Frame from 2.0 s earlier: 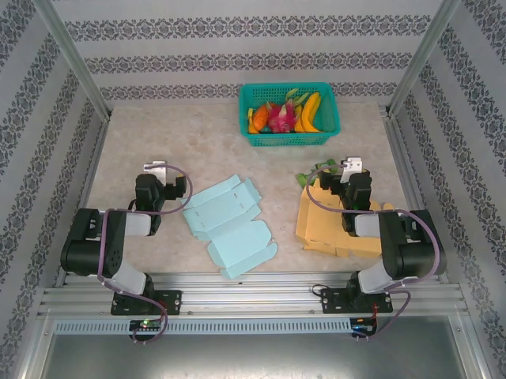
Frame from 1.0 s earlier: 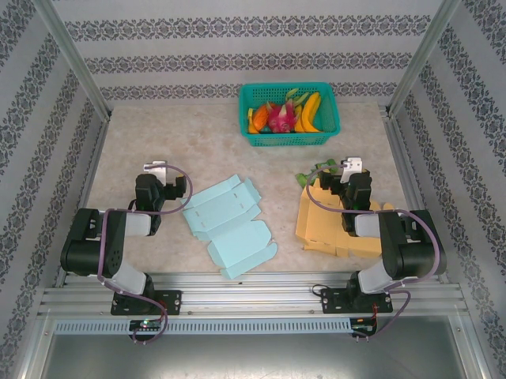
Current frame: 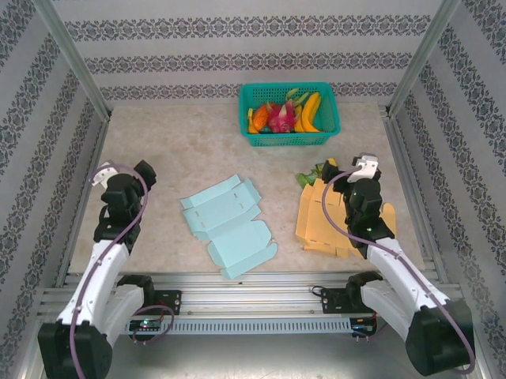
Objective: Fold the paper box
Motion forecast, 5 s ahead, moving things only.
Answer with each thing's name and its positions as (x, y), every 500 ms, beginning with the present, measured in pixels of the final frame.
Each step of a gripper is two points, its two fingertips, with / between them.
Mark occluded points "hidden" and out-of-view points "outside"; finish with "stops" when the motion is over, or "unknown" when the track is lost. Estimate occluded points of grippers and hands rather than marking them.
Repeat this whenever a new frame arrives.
light blue paper box: (230, 225) (230, 225) (230, 225) (230, 225) (236, 224) (242, 211) (249, 193) (262, 189) (264, 189) (262, 188) (259, 189)
robot's left gripper: (118, 184)/(141, 165) (165, 220)/(189, 206) (172, 226)/(194, 215) (182, 225)/(200, 216) (187, 226)/(196, 221) (201, 206)/(202, 206) (215, 167)/(216, 168) (235, 158)/(235, 158) stops
robot's right gripper: (333, 159)/(363, 164) (274, 176)/(303, 165) (263, 190)/(289, 175) (266, 202)/(290, 186) (267, 201)/(292, 185) (268, 202)/(293, 186) (254, 178)/(270, 152) (271, 157)/(273, 134) (276, 157)/(277, 140) (287, 162)/(287, 150) (288, 157)/(288, 157)

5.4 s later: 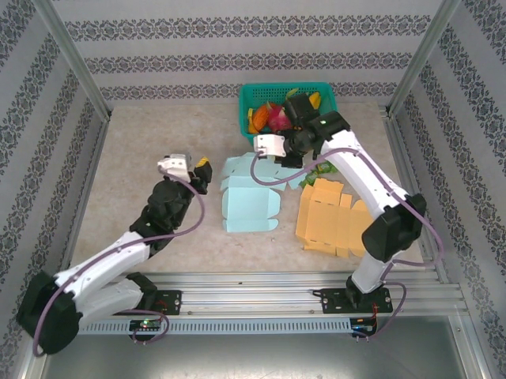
light blue paper box: (256, 189) (241, 187) (242, 194) (242, 196) (241, 198) (241, 200) (243, 199) (247, 200) (247, 203) (240, 213) (244, 213)
robot's left gripper: (191, 158)/(206, 159) (209, 184)/(216, 183) (207, 181)/(212, 179) (207, 168)/(211, 166) (219, 172)/(223, 170) (202, 187)/(207, 184) (205, 193)/(210, 191) (220, 193)/(224, 190) (191, 204)/(201, 202) (173, 212)/(184, 211) (183, 220)/(194, 220)
robot's right gripper: (276, 158)/(276, 158) (255, 154)/(255, 154) (258, 164)/(258, 164) (257, 167)/(257, 167) (253, 167)/(253, 167) (252, 167)/(252, 167) (253, 165)/(253, 165) (259, 166)/(259, 166) (254, 168)/(254, 168) (235, 180)/(235, 180) (242, 183)/(242, 183)

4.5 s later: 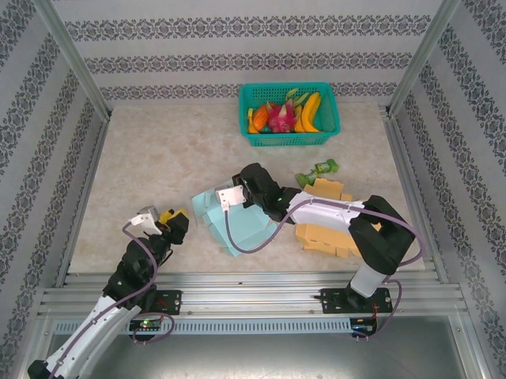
light blue paper box: (240, 213) (244, 213) (249, 210) (250, 208) (252, 208) (254, 207) (256, 206) (257, 205) (253, 205) (249, 203) (244, 211)
robot's left gripper: (173, 211)/(184, 211) (183, 220)/(194, 220) (197, 212)/(208, 214) (202, 209)/(212, 211) (210, 208)/(218, 210) (220, 208)/(228, 211) (223, 201)/(232, 204) (224, 195)/(232, 197) (222, 189)/(223, 189) (221, 185)/(222, 185) (229, 187)/(230, 187)
robot's right gripper: (235, 180)/(235, 180) (242, 183)/(242, 183) (245, 177)/(245, 177) (248, 179)/(248, 179) (249, 179)/(249, 179) (250, 179)/(250, 179) (251, 179)/(251, 179) (254, 177)/(254, 177) (252, 177)/(252, 177) (254, 188)/(257, 177) (259, 188)/(272, 172)

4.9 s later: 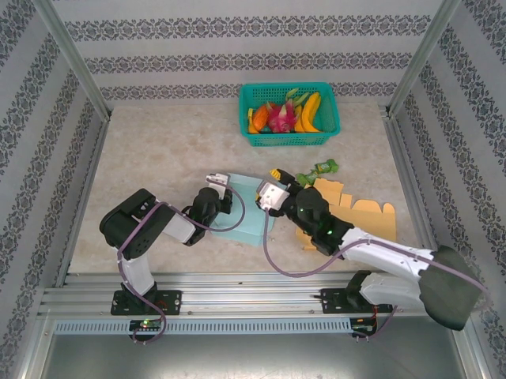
robot's left gripper: (227, 186)/(228, 187) (235, 192)/(237, 193) (235, 192)/(240, 195) (234, 192)/(235, 193) (225, 191)/(226, 191) (220, 193)/(222, 193) stops
robot's right gripper: (258, 191)/(270, 174) (262, 191)/(279, 181) (268, 193)/(283, 186) (267, 193)/(281, 186) (273, 184)/(290, 179) (256, 177)/(274, 175) (246, 174)/(263, 173) (241, 174)/(255, 176) (245, 182)/(258, 182) (265, 186)/(281, 185) (259, 191)/(274, 190)

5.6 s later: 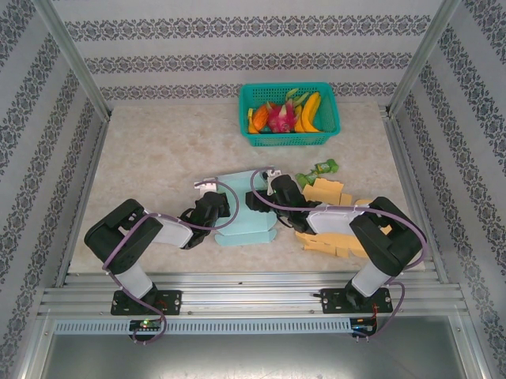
light blue paper box: (245, 207) (242, 210) (238, 217) stops
robot's right gripper: (248, 195)/(261, 193) (252, 198)/(266, 194) (284, 198)/(300, 194) (273, 208)/(285, 200) (262, 211)/(272, 203) (257, 202)/(269, 195) (253, 195)/(265, 190) (249, 199)/(262, 192) (252, 208)/(266, 199) (260, 207)/(273, 196) (264, 212)/(273, 205)

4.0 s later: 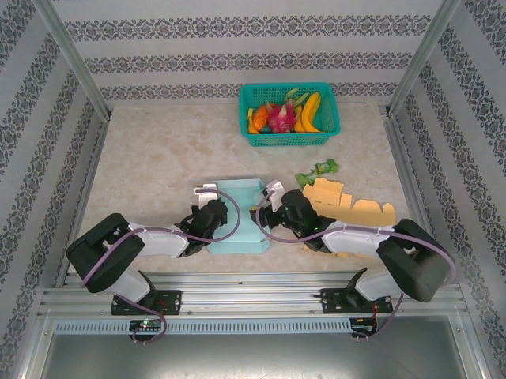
light blue paper box: (238, 216) (238, 218) (239, 219) (240, 219) (245, 215) (248, 211) (248, 211) (248, 210) (245, 211) stops
robot's right gripper: (252, 208)/(266, 199) (260, 207)/(273, 196) (264, 212)/(273, 205) (260, 208)/(268, 202) (262, 197)/(268, 194) (266, 185)/(269, 183) (259, 184)/(267, 181) (261, 187)/(266, 185) (262, 186)/(274, 183) (259, 185)/(274, 181) (257, 179)/(267, 176)

